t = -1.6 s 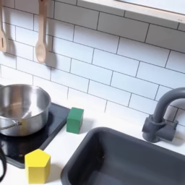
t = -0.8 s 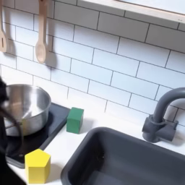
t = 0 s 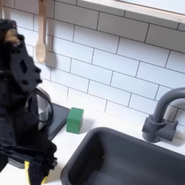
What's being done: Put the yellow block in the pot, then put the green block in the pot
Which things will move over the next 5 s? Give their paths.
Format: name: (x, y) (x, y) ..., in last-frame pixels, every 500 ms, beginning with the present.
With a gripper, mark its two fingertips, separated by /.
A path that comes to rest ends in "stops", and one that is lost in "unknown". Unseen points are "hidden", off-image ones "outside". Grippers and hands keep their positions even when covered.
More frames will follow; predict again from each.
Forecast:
yellow pentagonal block: (38, 166) (38, 166) (38, 166) (38, 166) (38, 166) (38, 166) (38, 166) (37, 166) (37, 166) (36, 166) (34, 166)
gripper: (8, 168)/(41, 178) (18, 160)/(48, 170) (21, 157)/(50, 166) (14, 157)/(43, 165) (14, 156)/(42, 164) (18, 157)/(45, 165) (18, 158)/(46, 165) (19, 161)/(46, 169) (19, 162)/(46, 170) (18, 168)/(45, 176) (17, 170)/(43, 178)

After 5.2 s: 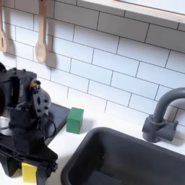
yellow pentagonal block: (33, 166) (33, 166) (33, 166) (33, 166) (33, 166) (32, 167) (29, 159) (21, 137) (16, 119) (16, 106) (17, 101)
gripper: (17, 171)/(42, 179) (18, 170)/(44, 177) (20, 168)/(45, 176) (20, 169)/(45, 177) (21, 168)/(45, 176) (25, 169)/(44, 175) (22, 165)/(42, 170) (15, 143)/(36, 147) (11, 117)/(30, 119) (12, 108)/(31, 109) (13, 97)/(31, 98)

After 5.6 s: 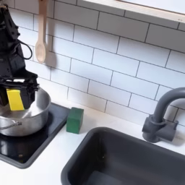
yellow pentagonal block: (17, 97) (12, 98) (9, 103) (15, 109) (18, 113) stops
gripper: (11, 99)/(28, 101) (4, 100)/(21, 102) (3, 106)/(20, 108) (9, 111)/(25, 114) (7, 112)/(27, 116) (9, 107)/(31, 111) (14, 94)/(37, 98) (33, 97)/(56, 102) (51, 106)/(74, 111) (59, 116)/(81, 121) (59, 119)/(81, 124)

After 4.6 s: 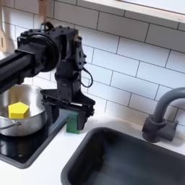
yellow pentagonal block: (19, 114) (19, 114) (19, 114) (27, 114) (40, 114) (37, 115) (34, 116) (31, 117) (29, 117) stops
green block: (75, 121) (75, 121) (75, 121) (76, 121) (78, 121) stops
steel pot: (22, 110) (22, 110) (22, 110) (28, 111) (31, 110) (29, 111) (25, 113) (21, 115) (19, 116) stops
gripper: (58, 118)/(81, 123) (59, 118)/(81, 123) (64, 118)/(85, 122) (71, 120)/(92, 124) (71, 120)/(92, 124) (72, 119)/(93, 123) (67, 109)/(89, 113) (67, 110)/(89, 113) (67, 112)/(89, 116) (71, 116)/(93, 120) (73, 119)/(94, 122)

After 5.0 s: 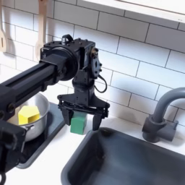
gripper: (73, 119)/(94, 122) (73, 119)/(94, 123) (73, 119)/(94, 122) (76, 107)/(97, 111) (72, 107)/(92, 111) (70, 116)/(91, 120) (70, 118)/(91, 122) (72, 110)/(93, 114) (72, 109)/(93, 112) (73, 112)/(94, 115) (74, 117)/(95, 120)

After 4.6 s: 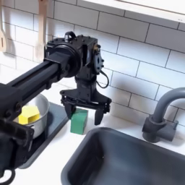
green block: (79, 121) (79, 121) (81, 119) (85, 112) (87, 104) (84, 100) (71, 94) (53, 95) (39, 99) (26, 91) (18, 92)
gripper: (74, 113)/(95, 117) (74, 117)/(95, 121) (76, 120)/(92, 122) (81, 111)/(92, 113) (85, 94)/(97, 96) (80, 96)/(92, 98) (69, 89)/(81, 91) (50, 96)/(63, 98) (35, 95)/(48, 97) (22, 85)/(35, 86) (15, 88)/(28, 88)

